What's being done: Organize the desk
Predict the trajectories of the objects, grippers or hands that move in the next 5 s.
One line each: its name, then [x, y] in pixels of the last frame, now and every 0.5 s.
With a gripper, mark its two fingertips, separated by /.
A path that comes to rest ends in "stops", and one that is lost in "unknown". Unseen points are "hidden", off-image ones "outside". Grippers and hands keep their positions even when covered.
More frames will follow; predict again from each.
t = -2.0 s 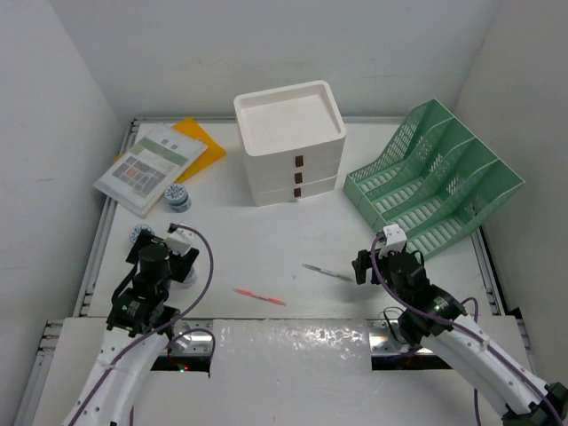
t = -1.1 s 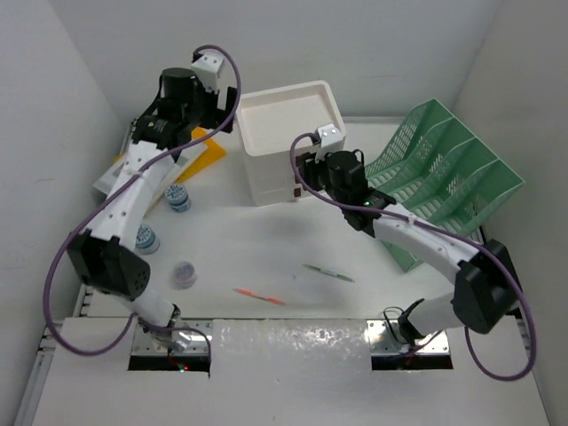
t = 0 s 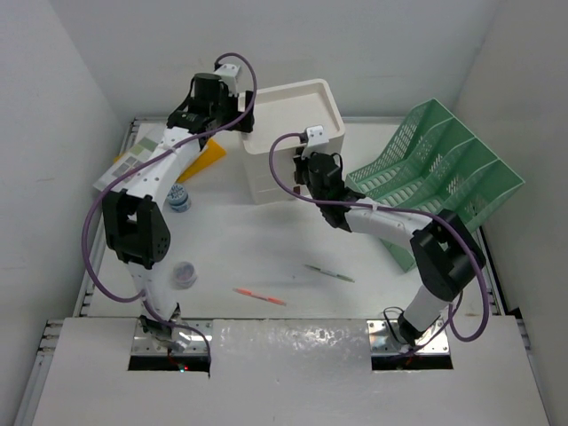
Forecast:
white drawer with brown tab: [293, 146] [297, 161] [302, 174] stops
blue jar with patterned lid: hidden hidden hidden [144, 239] [144, 239] [144, 239] [144, 238] [142, 225] [201, 143] [250, 168] [250, 174]
robot's left gripper: [225, 115]/[254, 120] [222, 112]/[252, 116] [220, 113]/[250, 116] [210, 108]/[243, 118] [108, 162]/[147, 172] [118, 228]/[149, 234] [134, 239]/[154, 242] [131, 229]/[151, 233] [189, 140]/[207, 156] [238, 162]/[251, 181] [241, 169]/[252, 191]
robot's right gripper: [297, 157]/[300, 157] [303, 171]/[303, 171] [307, 199]/[318, 193] [302, 216]/[322, 200] [305, 228]/[322, 208] [301, 232]/[318, 213] [301, 231]/[319, 212] [302, 229]/[320, 211] [311, 225]/[334, 207] [266, 169]/[286, 149] [247, 167]/[264, 153]

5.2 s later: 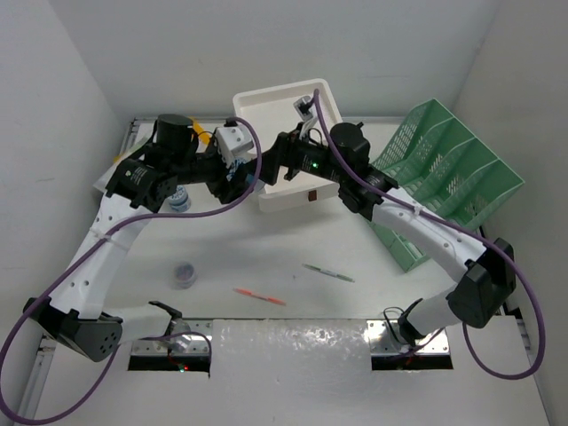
blue jar with patterned lid: [250, 176] [251, 176] [251, 177] [252, 172] [252, 169] [269, 161] [306, 155] [324, 165] [328, 170] stops
robot's left gripper: [242, 166]/[253, 187] [241, 169]/[253, 189] [241, 169]/[253, 190] [238, 160]/[250, 183] [239, 154]/[251, 177] [235, 147]/[254, 183] [202, 144]/[231, 175] [172, 166]/[201, 182] [169, 182]/[196, 192] [171, 189]/[189, 195] [169, 197]/[191, 206]
robot's right gripper: [244, 165]/[260, 155] [239, 168]/[253, 162] [235, 172]/[251, 166] [236, 171]/[255, 166] [235, 170]/[252, 167] [245, 173]/[261, 168] [309, 158]/[332, 150] [312, 167]/[338, 158] [310, 161]/[341, 149] stops

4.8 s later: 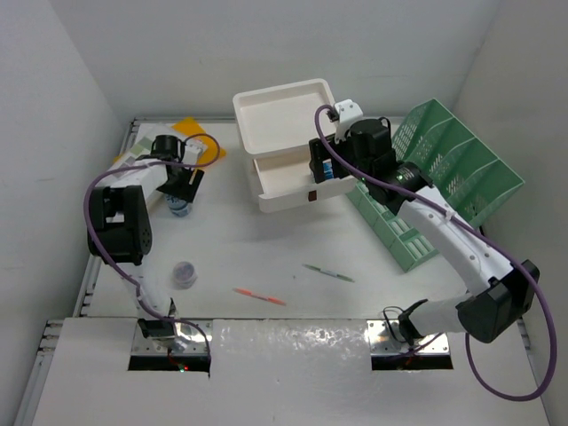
blue jar with patterned lid: [178, 202] [179, 204] [187, 169] [203, 192] [201, 191] [201, 187] [201, 188] [224, 179] [270, 155] [283, 166] [288, 181]
robot's left gripper: [170, 193]/[191, 201] [171, 199]/[189, 206] [174, 159]/[194, 175] [195, 180]/[209, 203] [196, 177]/[211, 201] [191, 174]/[207, 196] [187, 173]/[204, 196] [190, 177]/[208, 215] [189, 176]/[208, 213] [186, 172]/[208, 205] [186, 146]/[213, 167]
robot's right gripper: [312, 163]/[343, 150] [309, 165]/[341, 151] [278, 172]/[305, 156] [214, 190]/[235, 169] [194, 193]/[217, 177] [182, 188]/[203, 177] [181, 188]/[199, 180] [194, 198]/[212, 186] [253, 149]/[279, 136] [271, 164]/[294, 153] [278, 161]/[300, 150]

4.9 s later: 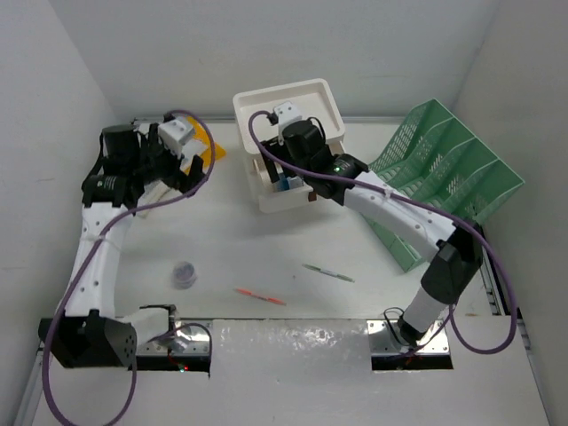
white drawer with brown tab: [303, 175] [303, 175] [302, 174] [302, 171] [297, 160] [292, 143] stops
white drawer with brown tab: hidden hidden hidden hidden hidden [291, 159] [291, 159] [291, 159] [291, 161] [294, 176] [296, 188]
blue jar with patterned lid: hidden hidden [327, 169] [326, 166] [320, 156] hidden hidden hidden hidden hidden hidden
blue jar with patterned lid: [288, 181] [288, 180] [287, 179] [286, 176] [282, 164] hidden hidden hidden hidden hidden hidden
robot's left gripper: [183, 154]/[209, 176] [210, 105]/[241, 115] [228, 119]/[257, 127] [237, 118]/[258, 124] [240, 115]/[251, 118] [241, 115]/[251, 118] [241, 115]/[251, 117] [241, 115]/[251, 117] [241, 115]/[251, 117] [240, 115]/[250, 116] [242, 116]/[258, 120]
robot's right gripper: [271, 163]/[299, 149] [317, 194]/[335, 186] [304, 205]/[316, 199] [310, 194]/[312, 194] [306, 185]/[307, 184] [293, 155]/[294, 155] [282, 159]/[299, 152] [290, 169]/[304, 165] [295, 167]/[296, 167] [300, 195]/[301, 195] [297, 234]/[317, 217]

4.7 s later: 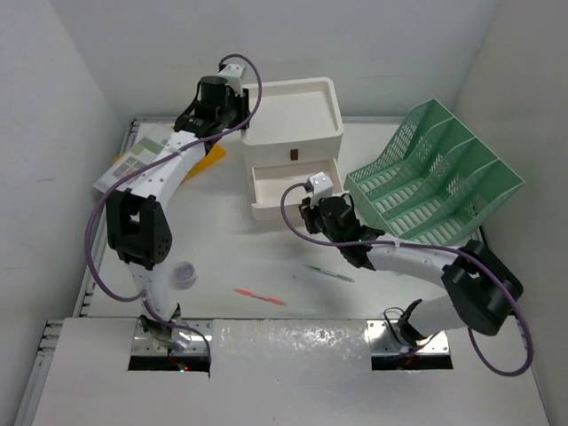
orange pen: [260, 296] [260, 296] [260, 296] [260, 296] [260, 296] [260, 296] [260, 296] [268, 289] [277, 280] [282, 258] [304, 179]
robot's left gripper: [242, 115]/[251, 116] [240, 121]/[263, 127] [225, 118]/[253, 131] [211, 165]/[235, 187] [202, 201]/[220, 230] [212, 225]/[220, 257] [254, 250]/[249, 280] [253, 269]/[245, 294] [264, 280]/[263, 282] [271, 263]/[271, 265] [289, 183]/[290, 185]
robot's right gripper: [301, 212]/[305, 210] [308, 265]/[324, 247] [323, 274]/[328, 269] [319, 281]/[319, 280] [286, 178]/[286, 177] [287, 186]/[294, 163] [315, 170]/[337, 152] [315, 185]/[336, 169] [319, 192]/[342, 177] [335, 191]/[361, 180] [353, 187]/[382, 180]

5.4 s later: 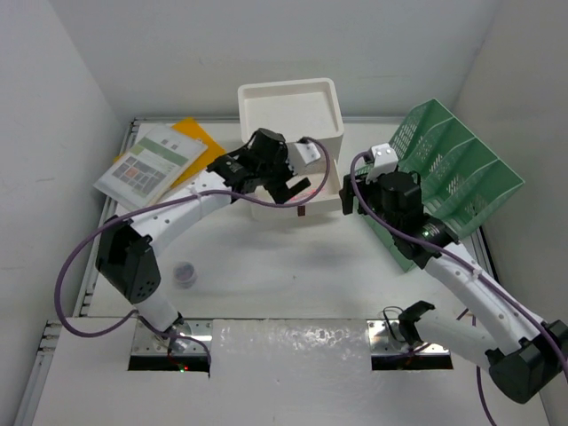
white drawer with brown tab: [296, 188] [296, 188] [296, 188] [297, 186] [294, 177] [292, 165] [292, 161] stops
robot's left gripper: [274, 161]/[291, 191] [238, 94]/[270, 111] [227, 108]/[257, 117] [231, 109]/[261, 117] stops
robot's right gripper: [341, 191]/[367, 183] [329, 199]/[332, 198] [302, 214]/[317, 210] [292, 206]/[304, 203] [289, 198]/[297, 196] [286, 173]/[294, 172] [284, 177]/[301, 178] [287, 183]/[301, 185] [291, 186]/[295, 186] [292, 186]/[293, 186] [287, 194]/[287, 194]

